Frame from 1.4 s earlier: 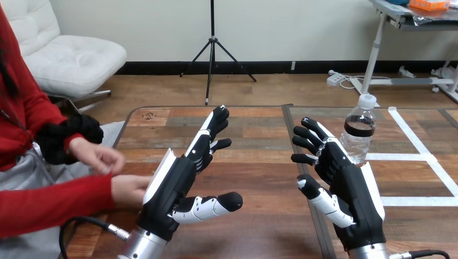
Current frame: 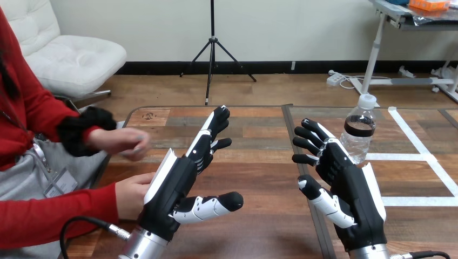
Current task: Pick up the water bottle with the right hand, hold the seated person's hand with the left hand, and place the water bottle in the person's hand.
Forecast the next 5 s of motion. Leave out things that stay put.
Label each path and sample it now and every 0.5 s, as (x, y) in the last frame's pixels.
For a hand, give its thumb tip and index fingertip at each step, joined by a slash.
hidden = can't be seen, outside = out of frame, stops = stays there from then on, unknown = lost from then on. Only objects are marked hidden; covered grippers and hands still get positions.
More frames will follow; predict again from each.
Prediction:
right robot hand: (301, 178)/(303, 121) (311, 174)/(313, 117) (320, 169)/(322, 113) (333, 164)/(340, 107) (351, 157)/(372, 100) (364, 147)/(401, 95) (361, 142)/(404, 93) (359, 135)/(407, 94) (356, 136)/(404, 106) (355, 136)/(402, 114) (354, 134)/(401, 116)
human hand (person's left, scrunchie on wrist) on the right: (145, 140)/(134, 153) (159, 135)/(144, 148) (172, 129)/(155, 142) (178, 129)/(158, 140) stops

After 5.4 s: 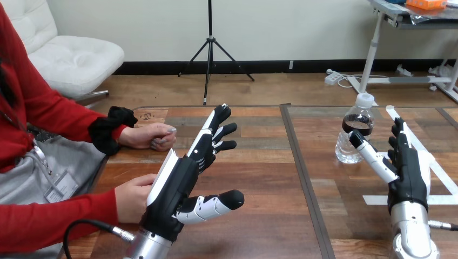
left robot hand: (242, 199)/(227, 107) (241, 199)/(226, 105) (240, 198)/(224, 104) (240, 199)/(224, 103) (240, 200)/(223, 101) (242, 202)/(223, 99) (240, 201)/(219, 96) (236, 200)/(217, 94) (232, 202)/(213, 92) (231, 206)/(211, 94) (230, 209)/(210, 96)
right robot hand: (353, 133)/(399, 119) (349, 133)/(394, 122) (346, 133)/(389, 125) (345, 130)/(387, 123) (344, 126)/(388, 120) (343, 127)/(388, 118) (341, 127)/(388, 117) (339, 124)/(386, 113) (337, 119)/(385, 109) (335, 118)/(382, 107) (333, 117)/(379, 106)

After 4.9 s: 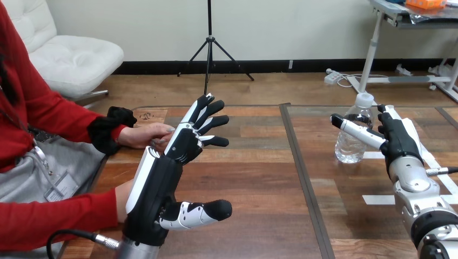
clear water bottle with white cap: (356, 131) (353, 130) (350, 130) (343, 130) (330, 130) (319, 131) stops
left robot hand: (230, 209)/(210, 96) (230, 211)/(209, 96) (230, 213)/(209, 96) (231, 215)/(211, 98) (233, 219)/(216, 102) (234, 221)/(221, 105) (233, 219)/(222, 104) (234, 216)/(223, 103) (235, 214)/(225, 100) (236, 212)/(227, 97) (236, 211)/(228, 96)
right robot hand: (333, 117)/(380, 107) (331, 118)/(376, 106) (329, 119)/(373, 104) (327, 119)/(366, 106) (327, 118)/(355, 112) (326, 115)/(347, 116) (324, 113)/(347, 116) (326, 106)/(350, 108) (329, 95)/(356, 97) (328, 88)/(359, 89) (320, 84)/(353, 81)

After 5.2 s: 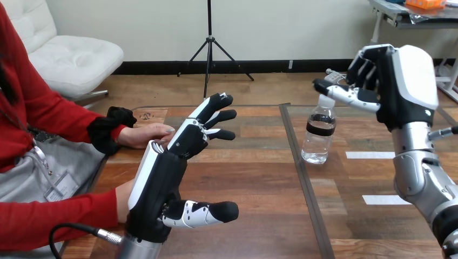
clear water bottle with white cap: (319, 131) (319, 131) (319, 131) (319, 131) (319, 131) (319, 131) (319, 131) (320, 134) (323, 143) (327, 149) (329, 150)
left robot hand: (236, 210)/(228, 96) (237, 209)/(229, 95) (245, 208)/(229, 92) (253, 211)/(232, 92) (258, 215)/(235, 94) (260, 221)/(237, 98) (264, 228)/(239, 103) (265, 230)/(239, 106) (261, 230)/(235, 108) stops
right robot hand: (316, 84)/(348, 77) (304, 99)/(331, 78) (300, 107)/(326, 73) (299, 116)/(326, 78) (298, 125)/(326, 82) (298, 133)/(326, 87) (300, 136)/(329, 91) (302, 137)/(329, 95) (305, 143)/(328, 104) (307, 149)/(326, 111) (309, 154)/(324, 116)

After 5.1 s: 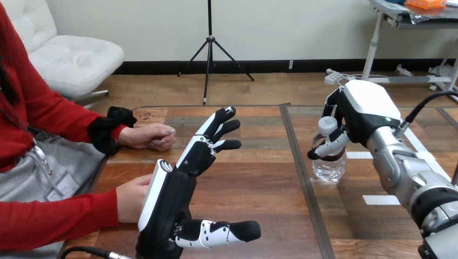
clear water bottle with white cap: (329, 151) (331, 152) (331, 154) (332, 154) (329, 152) (321, 146) (313, 139) (308, 134) (306, 128) (298, 132) (289, 140)
left robot hand: (258, 230)/(233, 109) (253, 228)/(229, 109) (251, 229)/(227, 109) (253, 228)/(231, 107) (253, 227)/(234, 105) (252, 228)/(233, 106) (251, 228)/(232, 106) (249, 224)/(229, 106) (249, 216)/(223, 105) (236, 200)/(205, 99) (205, 188)/(173, 93)
right robot hand: (309, 155)/(323, 117) (312, 155)/(326, 119) (313, 157)/(328, 122) (314, 157)/(331, 122) (313, 154)/(330, 121) (306, 148)/(324, 116) (300, 142)/(318, 111) (295, 137)/(314, 106) (292, 133)/(311, 101) (285, 139)/(303, 103) (277, 148)/(294, 110)

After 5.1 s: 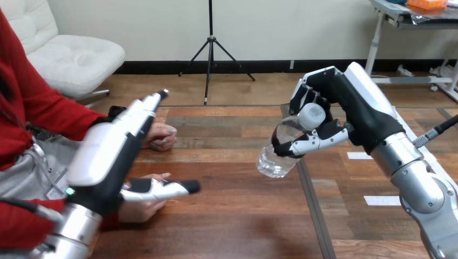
clear water bottle with white cap: (288, 142) (281, 144) (273, 146) (267, 148) (266, 151) (265, 154) (264, 156) (262, 152) (261, 147) (262, 141) (263, 137)
left robot hand: (198, 186)/(167, 92) (184, 177)/(163, 90) (171, 169)/(159, 88) (157, 165)/(155, 91) (142, 184)/(151, 111) (127, 203)/(147, 132) (114, 220)/(144, 151) (109, 227)/(138, 158) (107, 224)/(129, 157) (113, 222)/(130, 158) (120, 223)/(135, 162)
right robot hand: (276, 150)/(292, 112) (269, 154)/(285, 113) (262, 158)/(278, 115) (257, 162)/(272, 117) (255, 166)/(270, 120) (254, 169)/(269, 123) (253, 171)/(267, 124) (250, 170)/(264, 120) (249, 166)/(262, 115) (249, 159)/(265, 108) (250, 154)/(267, 104)

